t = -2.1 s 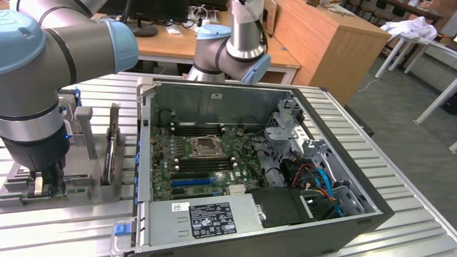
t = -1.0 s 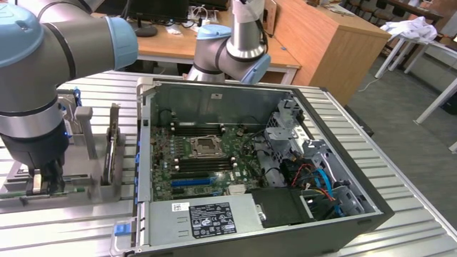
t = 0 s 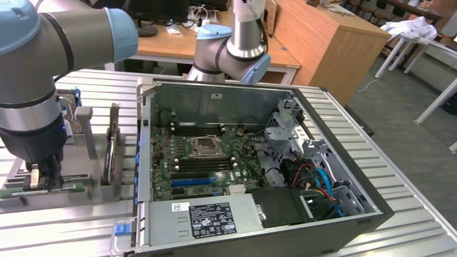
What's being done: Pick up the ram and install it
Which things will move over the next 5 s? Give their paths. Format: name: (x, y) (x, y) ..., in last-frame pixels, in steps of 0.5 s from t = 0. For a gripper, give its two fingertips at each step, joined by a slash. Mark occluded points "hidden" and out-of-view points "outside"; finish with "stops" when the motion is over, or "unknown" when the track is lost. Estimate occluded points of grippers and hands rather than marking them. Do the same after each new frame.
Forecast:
green RAM stick: (39, 191) (38, 188) (37, 185) (36, 183) (36, 181) (35, 178) (34, 176) (33, 173) (31, 169) (30, 165) (29, 161)
gripper: (56, 185)/(56, 186) (55, 183)/(55, 183) (54, 180)/(54, 181) (53, 178)/(53, 178) (52, 176)/(52, 176) (51, 173)/(51, 174) (50, 171)/(50, 171) (49, 167)/(49, 168) (48, 164)/(48, 165) (47, 160)/(47, 161) (46, 157)/(46, 157)

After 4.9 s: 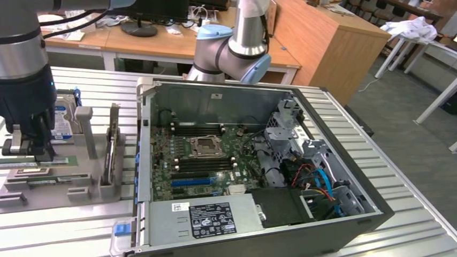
green RAM stick: (29, 162) (27, 158) (26, 154) (25, 151) (24, 148) (23, 144) (21, 140) (20, 136) (19, 133) (18, 130) (17, 128)
gripper: (46, 157)/(46, 158) (45, 153)/(45, 154) (44, 149)/(44, 150) (43, 146)/(43, 146) (42, 142)/(41, 143) (40, 139)/(40, 139) (39, 135)/(39, 135) (38, 131)/(37, 132) (37, 128)/(36, 128) (35, 124)/(35, 125) (34, 121)/(34, 122)

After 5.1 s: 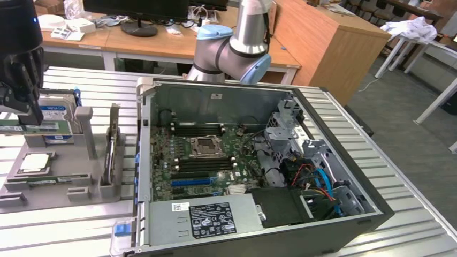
green RAM stick: (16, 127) (16, 124) (15, 121) (14, 120) (13, 118) (13, 116) (13, 116) (16, 116) (20, 116) (27, 116) (34, 116)
gripper: (34, 121)/(34, 121) (33, 118)/(33, 118) (32, 115)/(32, 115) (31, 112)/(31, 113) (31, 110)/(30, 111) (31, 110)/(30, 111) (31, 110)/(31, 111) (35, 110)/(34, 111) (40, 111)/(40, 111) (47, 111)/(47, 111) (54, 111)/(54, 112)

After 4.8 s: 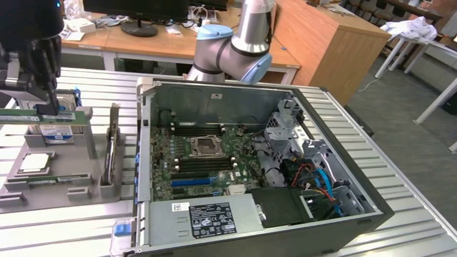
green RAM stick: (31, 116) (40, 116) (46, 117) (53, 117) (61, 117) (69, 117) (76, 118) (83, 118) (90, 118) (96, 118) (103, 118)
gripper: (51, 111)/(51, 111) (59, 111)/(58, 112) (66, 111)/(66, 112) (73, 111)/(73, 112) (80, 112)/(80, 112) (88, 112)/(87, 112) (94, 112)/(94, 113) (101, 112)/(101, 113) (107, 112)/(107, 113) (114, 113)/(114, 113) (121, 113)/(120, 113)

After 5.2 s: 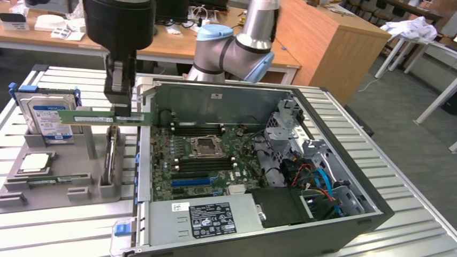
green RAM stick: (106, 119) (114, 119) (121, 119) (128, 119) (135, 119) (142, 119) (148, 119) (154, 119) (161, 119) (171, 119) (181, 120)
gripper: (123, 113)/(123, 113) (130, 113)/(130, 114) (137, 113)/(137, 114) (143, 113)/(143, 114) (149, 113)/(149, 114) (156, 114)/(156, 114) (163, 114)/(163, 114) (170, 114)/(170, 115) (177, 114)/(177, 115) (183, 114)/(183, 115) (191, 115)/(191, 115)

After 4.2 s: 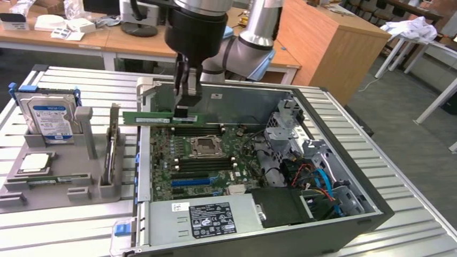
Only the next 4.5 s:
green RAM stick: (164, 119) (175, 119) (186, 120) (196, 120) (202, 120) (207, 120) (212, 120) (216, 120) (219, 121) (222, 121)
gripper: (179, 114)/(179, 115) (186, 114)/(186, 115) (204, 115)/(204, 115) (212, 115)/(212, 116) (217, 115)/(218, 116) (222, 115)/(223, 116) (227, 116)/(227, 116) (231, 116)/(231, 116) (233, 116)/(234, 116) (236, 116)/(237, 116)

